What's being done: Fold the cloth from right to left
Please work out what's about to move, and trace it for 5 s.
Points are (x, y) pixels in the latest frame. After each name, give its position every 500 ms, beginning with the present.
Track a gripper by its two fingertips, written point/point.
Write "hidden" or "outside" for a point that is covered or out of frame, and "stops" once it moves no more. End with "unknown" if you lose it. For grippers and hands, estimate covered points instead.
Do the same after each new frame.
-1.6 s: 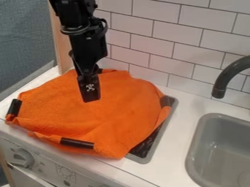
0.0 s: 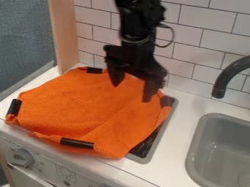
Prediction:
orange cloth: (91, 111) (91, 111) (91, 111) (91, 111) (91, 111) (92, 112) (94, 113) (95, 112) (86, 112) (79, 113) (77, 113)
black robot gripper: (116, 86)/(146, 102) (134, 87)/(164, 99) (152, 89)/(182, 97) (153, 98)/(181, 105) (154, 107)/(179, 114) (160, 111)/(175, 115) (165, 113)/(174, 114) (165, 103)/(174, 104) (141, 84)/(150, 85) (106, 82)/(115, 84) (89, 91)/(99, 92)

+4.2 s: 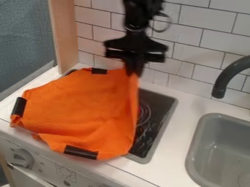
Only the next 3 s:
orange cloth: (82, 112) (77, 113) (76, 113) stops
black robot gripper: (130, 76)/(138, 77) (96, 86)/(105, 87) (84, 94)/(95, 95) (73, 102)/(85, 103) (64, 105)/(89, 107) (60, 93)/(92, 95) (57, 75)/(93, 75)

